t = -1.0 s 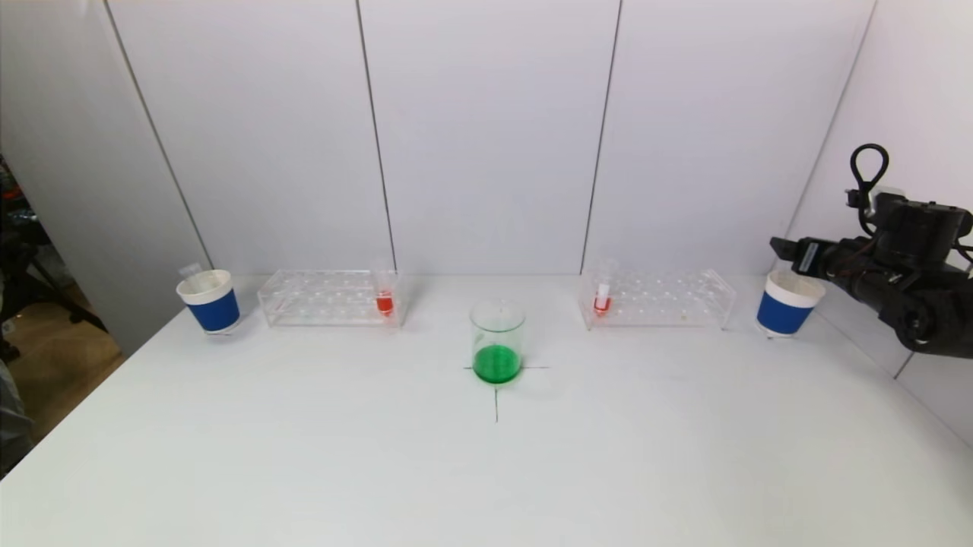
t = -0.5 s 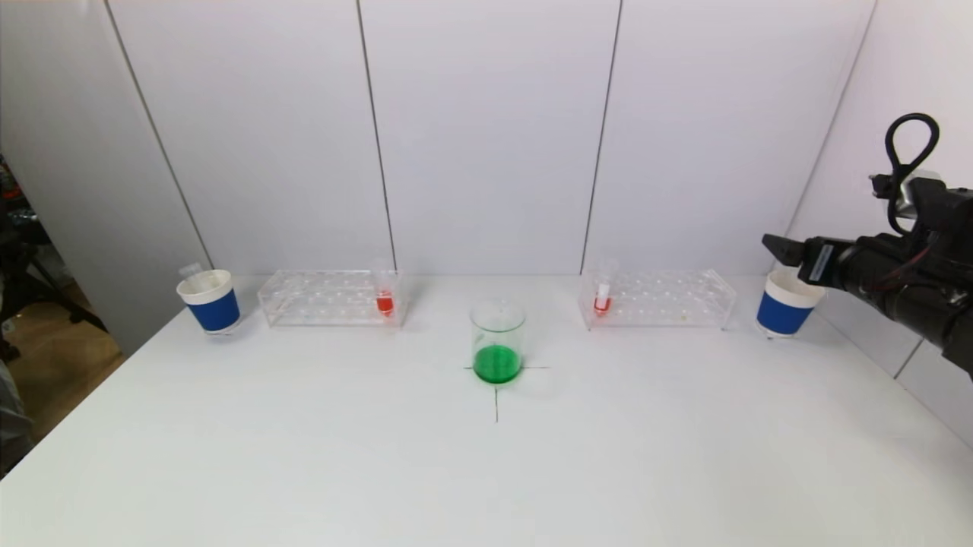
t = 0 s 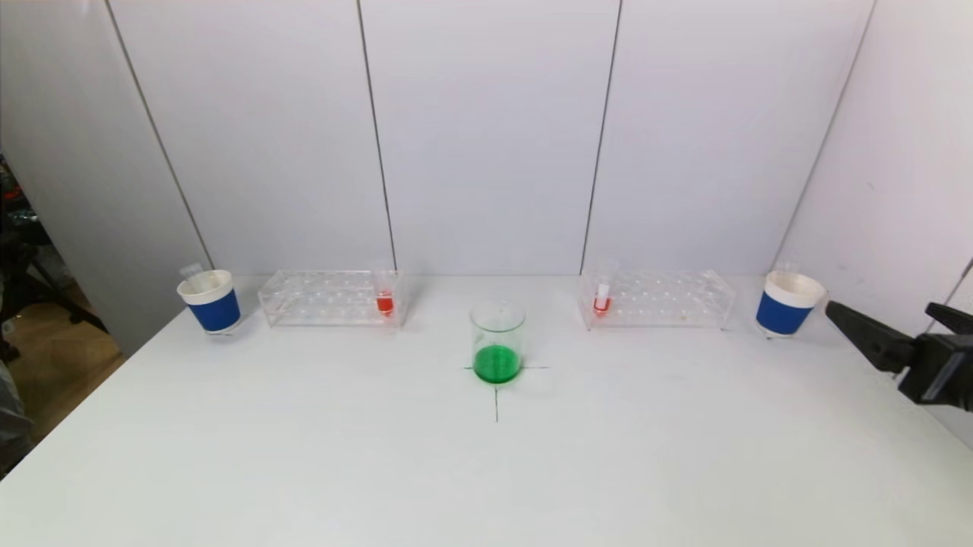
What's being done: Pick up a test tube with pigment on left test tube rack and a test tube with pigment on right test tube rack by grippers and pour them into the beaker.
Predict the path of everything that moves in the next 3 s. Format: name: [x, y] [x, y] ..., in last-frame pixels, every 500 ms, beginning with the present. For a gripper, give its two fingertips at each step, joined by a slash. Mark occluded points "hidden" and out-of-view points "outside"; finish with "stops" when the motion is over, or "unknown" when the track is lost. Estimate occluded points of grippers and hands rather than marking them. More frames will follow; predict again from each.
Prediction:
robot's right gripper: [837, 290]/[934, 298] [959, 413]/outside outside outside outside stops

